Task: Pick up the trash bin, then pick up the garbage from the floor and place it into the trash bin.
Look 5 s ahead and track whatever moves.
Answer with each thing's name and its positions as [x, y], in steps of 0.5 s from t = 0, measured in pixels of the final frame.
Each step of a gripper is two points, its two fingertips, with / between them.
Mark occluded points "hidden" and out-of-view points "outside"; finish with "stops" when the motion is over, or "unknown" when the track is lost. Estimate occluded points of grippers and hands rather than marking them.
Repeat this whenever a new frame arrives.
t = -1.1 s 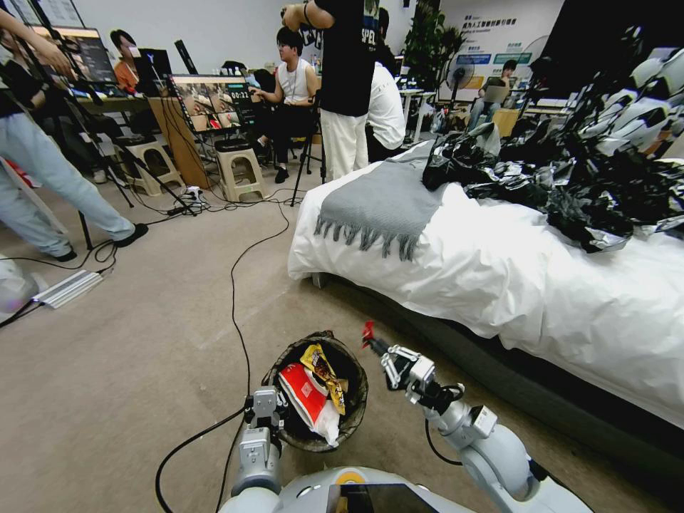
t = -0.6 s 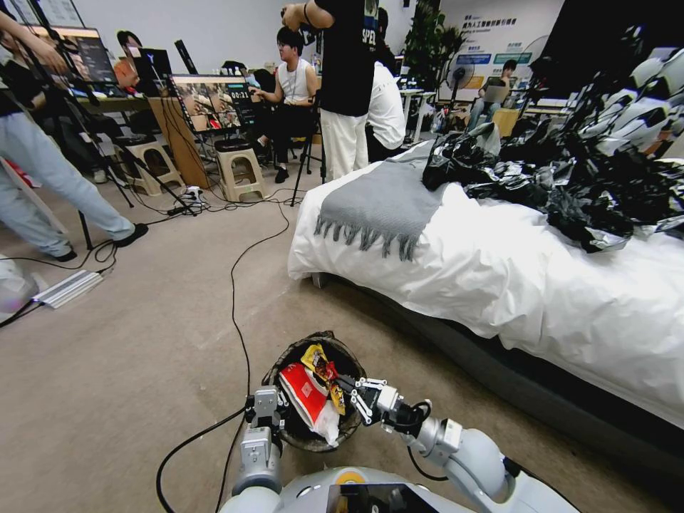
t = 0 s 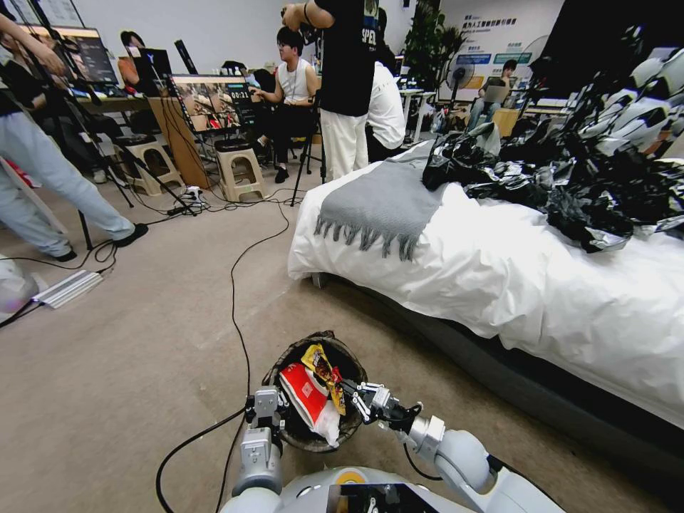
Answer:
trash bin with black liner: [315, 392] [316, 392] [315, 392] [314, 392] [313, 392] [315, 389] [314, 386] [312, 383] [310, 382] [299, 376] [286, 368]
small red wrapper: [335, 377] [331, 385] [324, 402] [323, 405] [323, 405] [325, 402] [323, 400] [321, 396] [320, 395] [310, 388] [298, 381]
robot's left gripper: [274, 378]/[275, 378] [275, 378]/[275, 378] [274, 378]/[275, 378] [273, 379]/[274, 379] [272, 379]/[272, 379] [273, 376]/[273, 376] [269, 373]/[270, 373] [267, 371]/[267, 371] [265, 369]/[265, 369] [266, 368]/[267, 368] [260, 362]/[261, 362]
robot's right gripper: [336, 381]/[335, 381] [343, 371]/[331, 390] [350, 362]/[328, 398] [354, 336]/[326, 376] [391, 307]/[353, 334] [435, 321]/[396, 331] [433, 322]/[394, 332] [432, 321]/[394, 331] [432, 319]/[394, 329] [429, 320]/[391, 331] [425, 323]/[388, 334]

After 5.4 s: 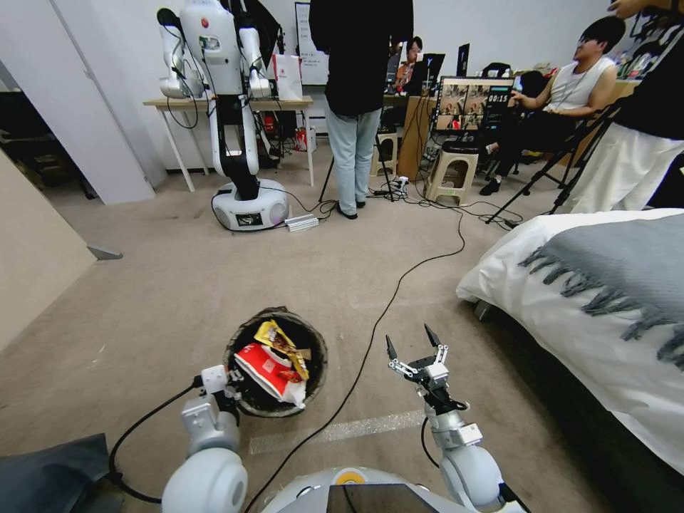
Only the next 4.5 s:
trash bin with black liner: [276, 362] [267, 375] [258, 387] [259, 391] [269, 401] [273, 382] [262, 366] stops
small red wrapper: [289, 375] [281, 385] [274, 395] [273, 402] [276, 415] [280, 395] [268, 375] stops
robot's left gripper: [233, 361]/[233, 361] [214, 374]/[214, 374] [220, 395]/[220, 395] [228, 404]/[228, 404] [233, 407]/[244, 401] [223, 405]/[253, 389] [220, 402]/[255, 384] [220, 397]/[256, 380] [216, 357]/[258, 346] [216, 346]/[264, 343]
robot's right gripper: [423, 326]/[386, 337] [422, 328]/[385, 340] [420, 330]/[384, 342] [416, 333]/[380, 346] [413, 336]/[377, 349] [409, 338]/[374, 353] [406, 339]/[371, 356] [402, 341]/[368, 358] [412, 336]/[376, 348] [418, 330]/[379, 339]

